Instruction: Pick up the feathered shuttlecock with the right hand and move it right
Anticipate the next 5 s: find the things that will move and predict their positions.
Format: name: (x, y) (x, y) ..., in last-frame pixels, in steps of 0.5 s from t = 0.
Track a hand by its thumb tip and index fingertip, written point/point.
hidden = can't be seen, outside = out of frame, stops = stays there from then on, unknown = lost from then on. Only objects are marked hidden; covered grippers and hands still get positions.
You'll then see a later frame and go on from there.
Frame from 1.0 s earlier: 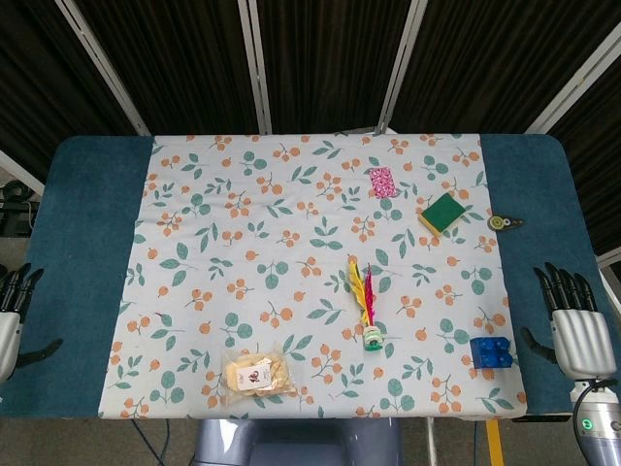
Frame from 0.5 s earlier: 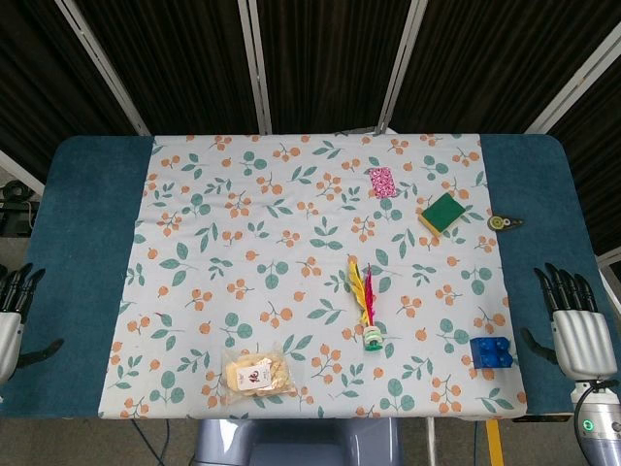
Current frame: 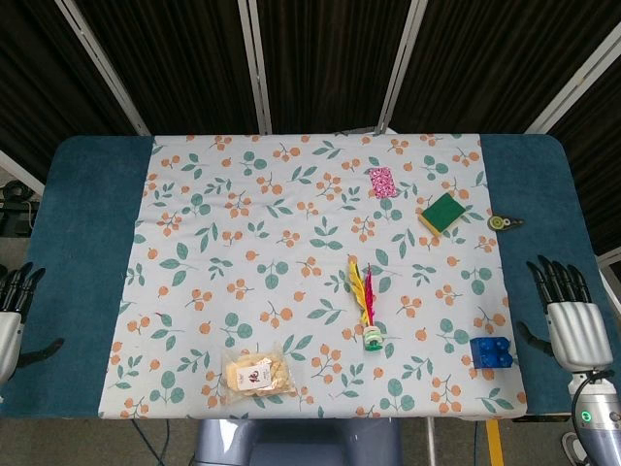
feathered shuttlecock: (366, 305) (366, 305) (366, 305) (366, 305) (365, 305) (364, 305) (362, 306) (360, 306) (360, 306) (360, 306) (360, 291)
right robot hand: (518, 322)/(528, 262) (460, 287)/(444, 245) (415, 296)/(394, 267) (391, 296)/(368, 270) (378, 293)/(355, 267) (371, 294)/(351, 270) (367, 292)/(351, 272) (361, 284)/(349, 272) (359, 282)/(350, 272) (359, 282)/(350, 272) (362, 271)/(353, 259)

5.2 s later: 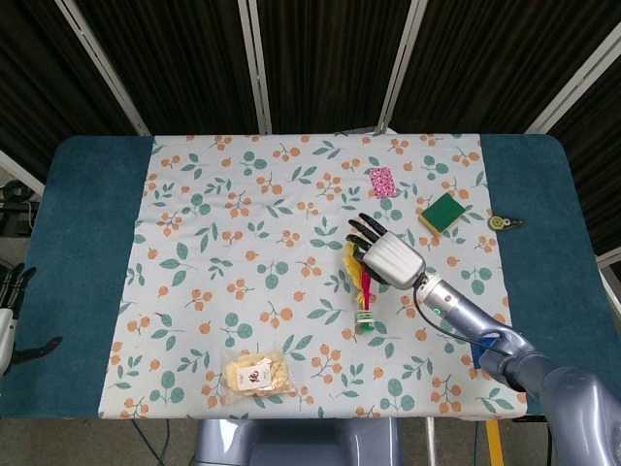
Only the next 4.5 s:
feathered shuttlecock: (360, 284) (386, 263) (408, 256) (427, 250) (434, 245) (442, 244) (448, 248) (449, 254) (446, 259) (444, 264)
right robot hand: (363, 266)/(354, 254) (389, 252)/(378, 241) (416, 249)/(408, 237) (436, 248)/(430, 234) (443, 244)/(439, 230) (452, 243)/(448, 229) (458, 247)/(454, 232) (459, 254)/(454, 235) (455, 264)/(444, 229) (457, 271)/(446, 231)

